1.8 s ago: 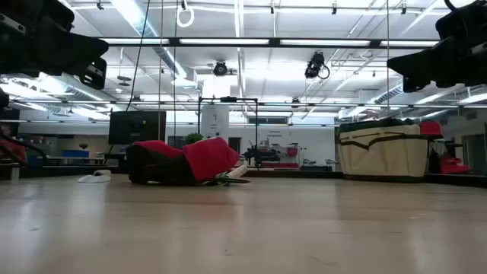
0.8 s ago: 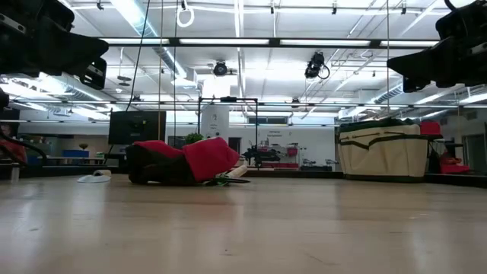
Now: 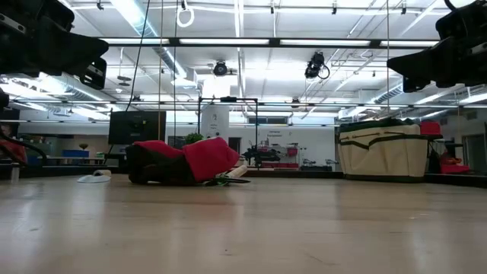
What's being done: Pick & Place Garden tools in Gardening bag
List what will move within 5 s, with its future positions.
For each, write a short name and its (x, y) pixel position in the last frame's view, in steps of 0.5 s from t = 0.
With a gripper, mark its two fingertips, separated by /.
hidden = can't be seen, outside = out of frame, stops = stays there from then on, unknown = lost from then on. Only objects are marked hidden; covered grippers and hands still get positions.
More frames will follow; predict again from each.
robot's left gripper: (108, 50)/(105, 49) (108, 50)/(105, 49) (108, 50)/(105, 49) (108, 50)/(105, 49) (108, 49)/(106, 47) (113, 29)/(111, 27) (115, 7)/(113, 5) outside outside outside (173, 1)/outside

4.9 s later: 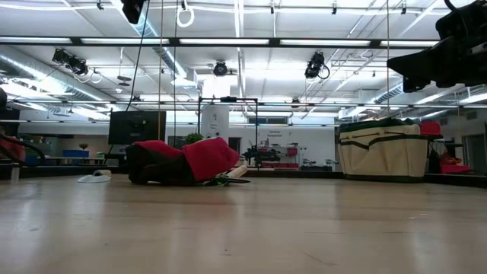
robot's left gripper: outside (165, 41)/(165, 40) (149, 74)/(150, 73) (142, 101)/(145, 99) (110, 133)/(128, 127) (103, 145)/(124, 141) (102, 146)/(123, 144) (97, 154)/(118, 154) (94, 166)/(115, 168) (93, 176)/(115, 179) (93, 177)/(115, 180)

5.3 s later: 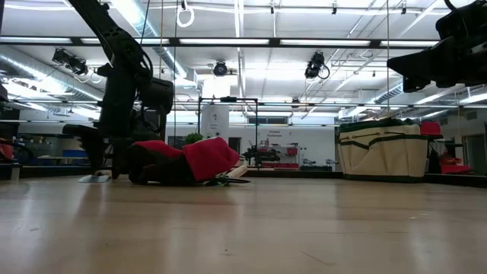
wooden-handled garden trowel: (96, 177) (93, 177) (91, 174) (102, 160) (141, 129) (170, 100) (196, 76) (218, 52) (228, 33) (233, 20) (237, 7)
robot's left gripper: (97, 178)/(114, 180) (104, 179)/(113, 179) (105, 178)/(111, 179) (111, 164)/(118, 164) (151, 128)/(157, 127) (181, 95)/(186, 92) (206, 76)/(209, 72) (228, 48)/(230, 42) (243, 21)/(244, 15) outside outside

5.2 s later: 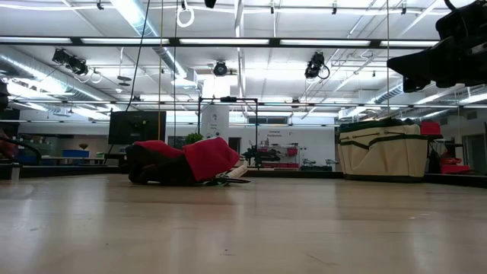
robot's right gripper: (388, 65)/(387, 65) (382, 66)/(382, 66) (380, 67)/(380, 67) (380, 60)/(380, 60) (380, 48)/(380, 48) (368, 9)/(367, 9) outside outside outside outside outside

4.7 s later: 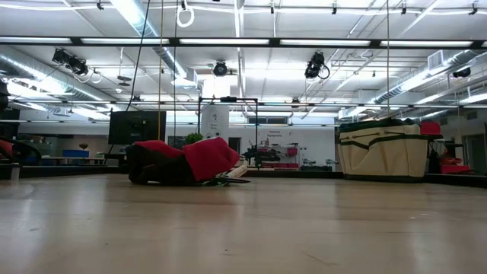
wooden-handled garden trowel: hidden hidden hidden hidden hidden hidden hidden hidden hidden (295, 35) (315, 48)
robot's right gripper: outside outside outside outside outside outside outside outside outside (284, 7)/(285, 10) (313, 15)/(315, 17)

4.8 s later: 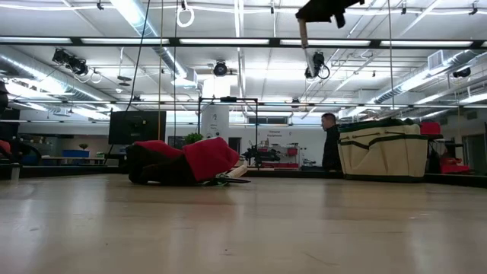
wooden-handled garden trowel: (307, 47) (327, 49) (347, 51) (352, 51) (352, 50) (345, 46) (355, 55) (361, 70) (363, 84) (355, 99) (351, 111)
robot's right gripper: (298, 16)/(299, 18) (330, 12)/(332, 14) (341, 22)/(344, 24) (341, 22)/(344, 24) (341, 22)/(343, 23) (335, 16)/(337, 19) (340, 24)/(343, 26) (351, 41)/(355, 41) (346, 62)/(349, 62) (339, 78)/(342, 77) (335, 88)/(339, 88)

